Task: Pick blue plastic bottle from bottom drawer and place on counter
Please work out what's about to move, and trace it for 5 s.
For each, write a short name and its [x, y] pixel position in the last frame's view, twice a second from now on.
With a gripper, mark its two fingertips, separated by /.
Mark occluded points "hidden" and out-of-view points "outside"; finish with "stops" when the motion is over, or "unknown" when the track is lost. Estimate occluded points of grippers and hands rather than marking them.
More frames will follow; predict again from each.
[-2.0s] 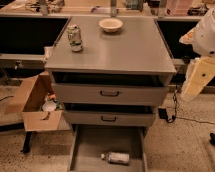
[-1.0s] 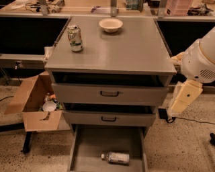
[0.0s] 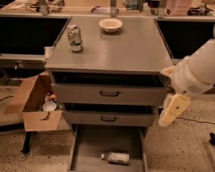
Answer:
robot gripper: [161, 72]/[163, 125] [139, 101]/[140, 148] [133, 110]/[134, 155] [133, 116]/[134, 159] [133, 126]/[134, 165] [132, 133]/[132, 169] [128, 137]/[128, 170] [127, 138]/[127, 170] [124, 141]/[125, 171] [123, 143]/[124, 170] [121, 146]/[121, 168]

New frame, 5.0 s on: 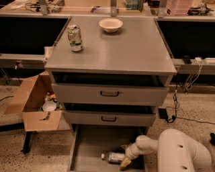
clear blue plastic bottle: [116, 158] [115, 158] [115, 158] [117, 156] [118, 155] [120, 154] [124, 151] [123, 148] [127, 131] [133, 111] [135, 100]
robot gripper: [121, 146]/[121, 168] [120, 148]/[120, 164] [120, 149]/[120, 163] [122, 148]/[123, 162] [122, 147]/[124, 162] [124, 144]/[127, 161] [128, 139]/[131, 158] [127, 137]/[130, 156] [132, 120]/[135, 140] [139, 100]/[140, 121] [141, 91]/[141, 111]

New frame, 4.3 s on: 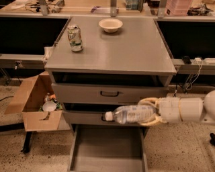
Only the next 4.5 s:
clear blue plastic bottle: [132, 114] [134, 104] [136, 94] [139, 77] [142, 48] [137, 44] [133, 39] [131, 40] [127, 39] [123, 38]
robot gripper: [138, 103]/[140, 124] [140, 94]/[141, 114] [143, 85]/[142, 104] [146, 70]/[144, 89] [151, 44]/[147, 62] [147, 42]/[142, 57] [143, 40]/[136, 52] [141, 40]/[133, 52] [140, 39]/[132, 54] [139, 38]/[131, 56]

